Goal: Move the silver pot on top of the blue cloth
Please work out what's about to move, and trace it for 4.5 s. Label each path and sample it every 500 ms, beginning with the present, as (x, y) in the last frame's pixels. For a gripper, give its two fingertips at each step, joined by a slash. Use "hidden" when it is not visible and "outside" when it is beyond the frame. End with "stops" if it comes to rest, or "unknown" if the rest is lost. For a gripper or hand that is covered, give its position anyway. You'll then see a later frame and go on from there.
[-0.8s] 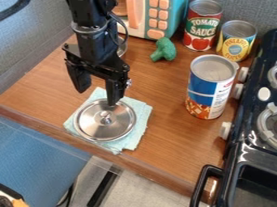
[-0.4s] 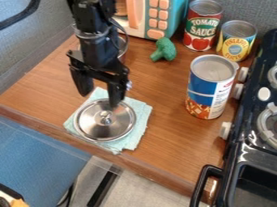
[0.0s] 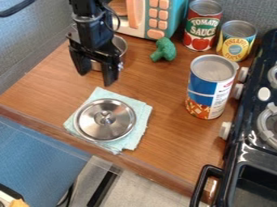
small silver pot: (102, 52) (102, 52) (102, 52) (95, 54) (101, 52) (112, 47) (122, 49) (128, 60) (135, 71) (140, 80)
black robot gripper: (84, 73)/(109, 85) (95, 53)/(114, 65) (99, 56)/(114, 67) (102, 63)/(110, 71) (112, 56)/(118, 63) (123, 46)/(129, 53) (131, 47)/(139, 54) (137, 63)/(148, 71) (143, 78)/(157, 89) (148, 91)/(164, 102)

